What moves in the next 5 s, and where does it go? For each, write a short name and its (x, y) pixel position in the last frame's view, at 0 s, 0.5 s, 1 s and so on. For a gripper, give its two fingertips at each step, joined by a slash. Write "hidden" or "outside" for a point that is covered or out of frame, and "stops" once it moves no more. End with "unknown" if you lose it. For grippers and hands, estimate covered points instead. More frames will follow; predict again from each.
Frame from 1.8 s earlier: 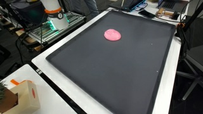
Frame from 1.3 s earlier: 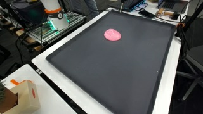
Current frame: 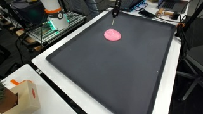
thin wooden stick: (113, 21) (114, 25) (114, 28) (113, 29) (114, 29) (114, 29) (114, 29) (114, 27) (115, 21) (116, 13) (117, 6)
gripper: (114, 18)/(115, 17) (115, 22)/(116, 21) (115, 25)/(115, 24) (114, 26)/(114, 26) (114, 27)/(115, 26) (114, 27)/(115, 26) (115, 27)/(115, 26) (115, 24)/(115, 23) (117, 18)/(117, 17) (117, 9)/(118, 9) (118, 0)/outside

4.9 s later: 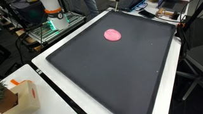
thin wooden stick: (116, 7) (117, 4) (117, 4) (115, 9) (113, 15) (111, 20) (111, 24) (110, 27) (110, 30) (111, 32) (115, 32)
gripper: (117, 1)/(118, 1) outside outside (118, 3)/(119, 2) (116, 11)/(116, 9) (110, 17)/(111, 16) (108, 22)/(109, 21) (108, 26)/(109, 25) (106, 29)/(107, 28) (108, 31)/(109, 30) (114, 31)/(115, 29)

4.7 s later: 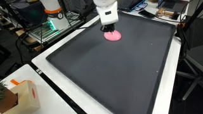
thin wooden stick: (112, 32) (117, 31) (121, 29) (123, 29) (123, 28) (125, 24) (126, 23) (124, 22) (122, 22) (121, 22) (120, 20)
gripper: (110, 32)/(111, 30) (116, 30)/(117, 29) (121, 27)/(122, 26) (124, 27)/(124, 25) (125, 25)/(125, 24) (128, 21)/(127, 20) (128, 19)/(128, 19) (127, 19)/(126, 18) (125, 19)/(125, 18) (123, 19)/(123, 19) (123, 17)/(123, 17)

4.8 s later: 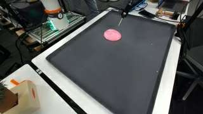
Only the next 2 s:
thin wooden stick: (120, 22) (121, 17) (121, 11) (122, 6) (123, 2)
gripper: (123, 18)/(123, 18) (123, 14)/(123, 14) (123, 6)/(123, 6) outside outside

